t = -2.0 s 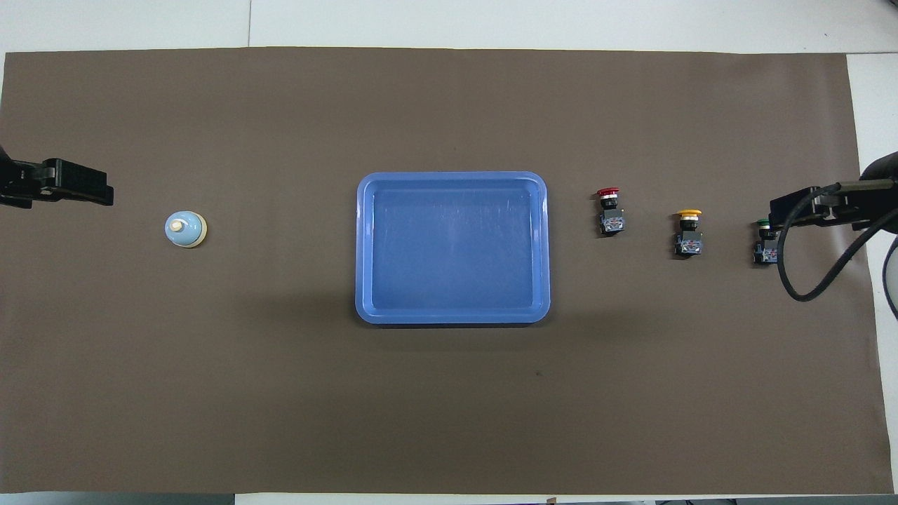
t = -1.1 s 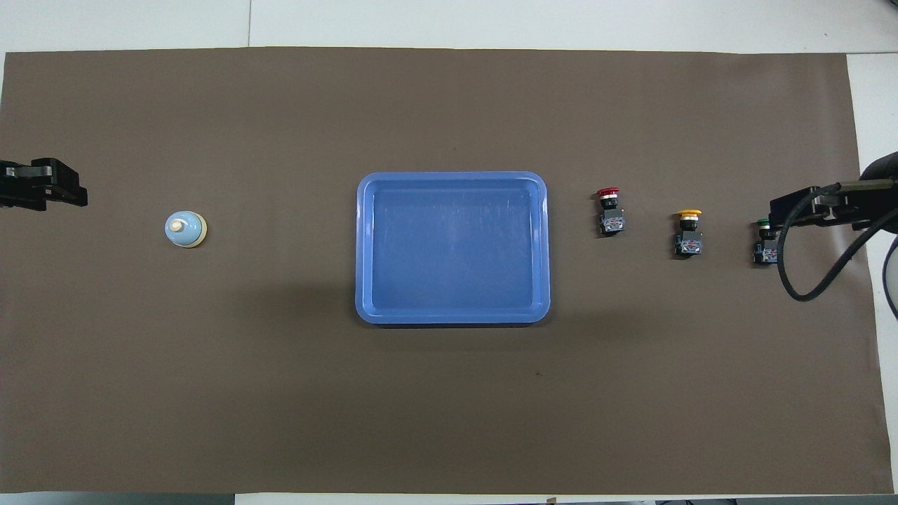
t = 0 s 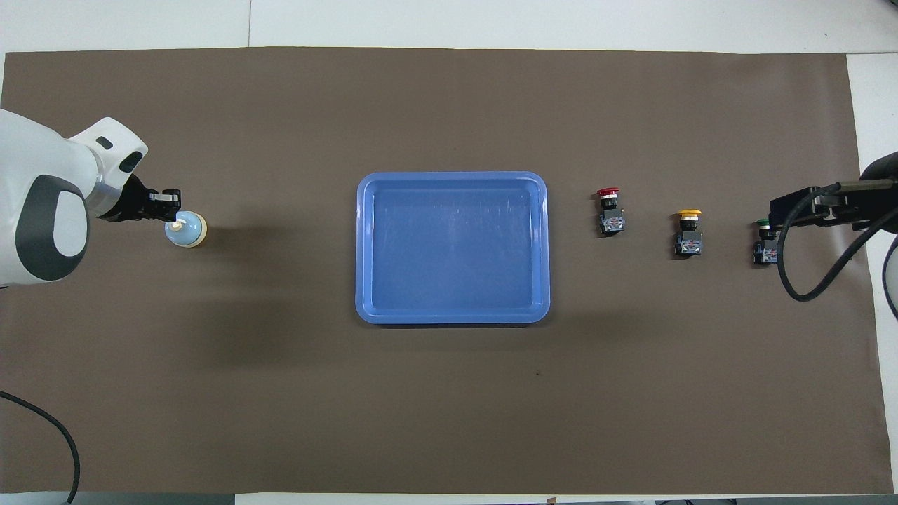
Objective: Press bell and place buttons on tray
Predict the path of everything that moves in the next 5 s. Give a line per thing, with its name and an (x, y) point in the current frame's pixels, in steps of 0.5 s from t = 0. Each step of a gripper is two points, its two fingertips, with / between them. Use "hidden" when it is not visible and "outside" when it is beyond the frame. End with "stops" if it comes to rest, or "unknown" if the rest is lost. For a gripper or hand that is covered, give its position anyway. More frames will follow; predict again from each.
robot's left gripper: (172, 211)/(172, 211) (176, 218)/(176, 218) (177, 222)/(176, 223) (133, 204)/(109, 208) (82, 228)/(10, 237) (84, 236)/(9, 244) (96, 238)/(21, 243) stops
robot's right gripper: (857, 219)/(778, 220) (857, 219)/(778, 220) (857, 219)/(778, 220) (857, 219)/(778, 220) (857, 219)/(778, 220) (857, 219)/(778, 220) (857, 219)/(778, 220) (857, 219)/(778, 220) (857, 219)/(778, 220) (890, 217)/(810, 215) (876, 190)/(807, 187)

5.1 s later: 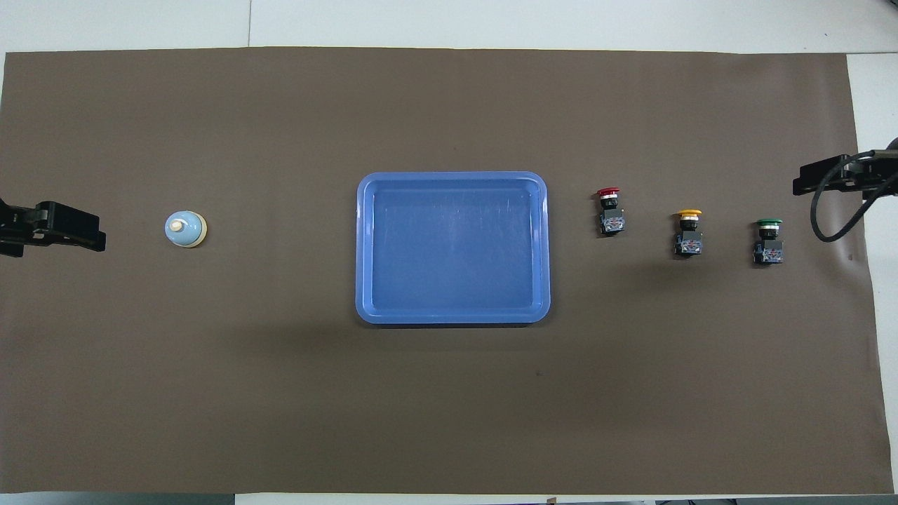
green push button: (768, 241) (768, 241) (768, 241) (768, 241) (768, 239) (749, 222) (632, 196) (521, 203) (507, 207) stops
robot's right gripper: (867, 187)/(800, 183) (825, 186)/(769, 186) (809, 211)/(758, 215) (794, 232)/(746, 237) (793, 245)/(753, 249) (771, 223)/(749, 226) (632, 203)/(609, 202) (527, 214)/(505, 211) (522, 213)/(501, 210) (558, 200)/(506, 191) (714, 183)/(659, 180)

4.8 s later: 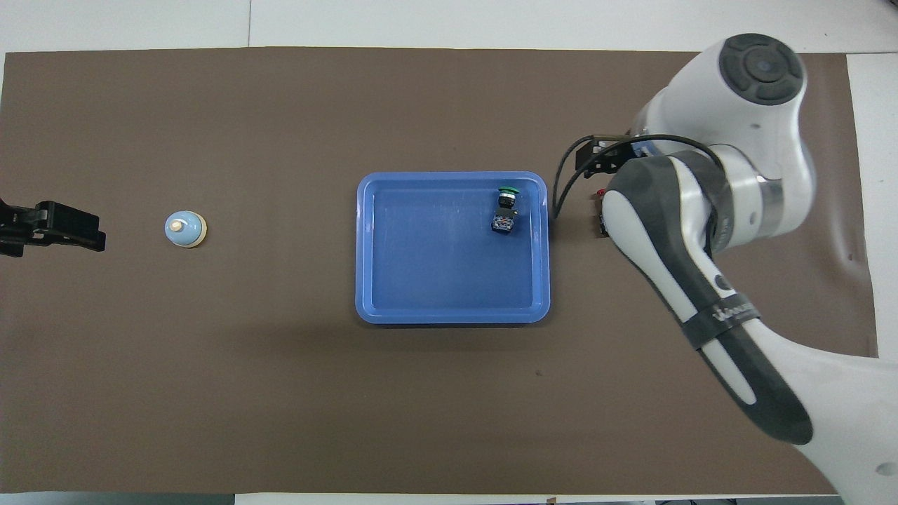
yellow push button: hidden (689, 233) (689, 233) (689, 233) (689, 232) (690, 222) (647, 194) hidden hidden hidden (453, 229)
robot's right gripper: (654, 175)/(597, 170) (722, 208)/(670, 207) (729, 227)/(678, 227) (725, 232)/(675, 232) (716, 241)/(672, 241) (703, 232)/(682, 232) (617, 207)/(593, 204) (489, 209)/(465, 205) (468, 213)/(445, 210) (472, 218)/(444, 215) (581, 186)/(525, 182)

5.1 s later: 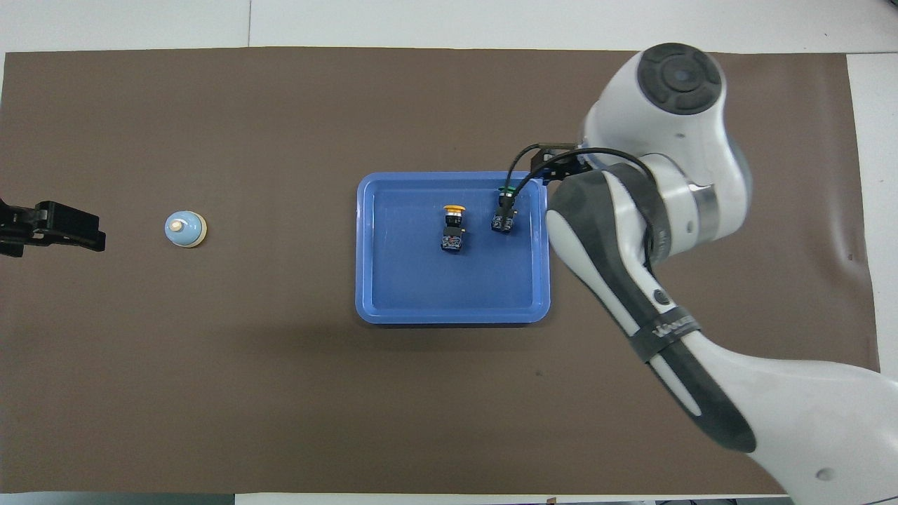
red push button: hidden (610, 212) (610, 212) (610, 212) (605, 206) hidden hidden hidden hidden (474, 267) (474, 267)
robot's right gripper: (613, 182)/(557, 177) (657, 201)/(606, 202) (648, 211)/(599, 213) (635, 214)/(596, 215) (613, 211)/(592, 211) (524, 227)/(501, 224) (495, 260)/(473, 257) (489, 271)/(468, 268) (509, 268)/(460, 260) (622, 219)/(562, 209) (858, 234)/(780, 231)

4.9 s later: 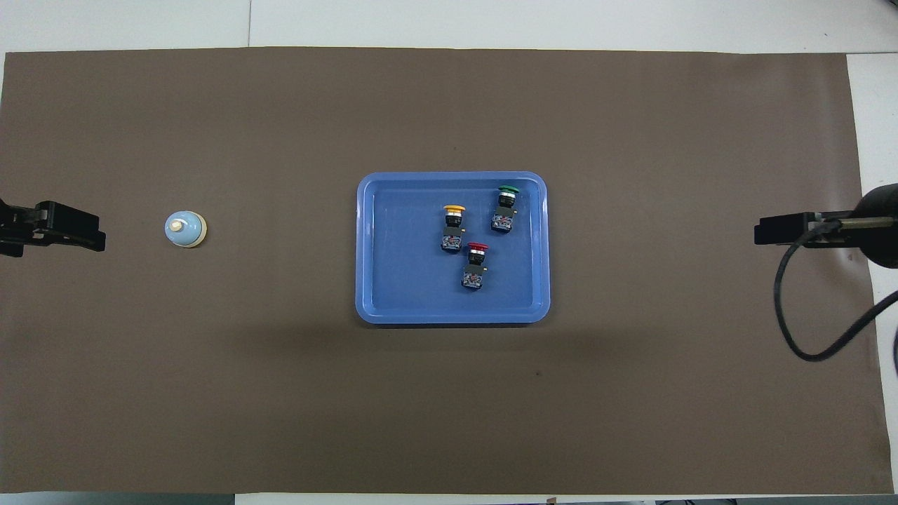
robot's left gripper: (95, 241)/(21, 247) (95, 241)/(21, 247) (95, 241)/(21, 247) (101, 240)/(27, 245) (80, 232)/(68, 233) (130, 218)/(129, 218) (166, 216)/(166, 216) (173, 222)/(173, 222) (175, 220)/(174, 220) (159, 202)/(139, 205) (135, 225)/(70, 231)
robot's right gripper: (840, 234)/(763, 233) (896, 221)/(815, 216) (879, 233)/(801, 229) (881, 237)/(801, 237) stops

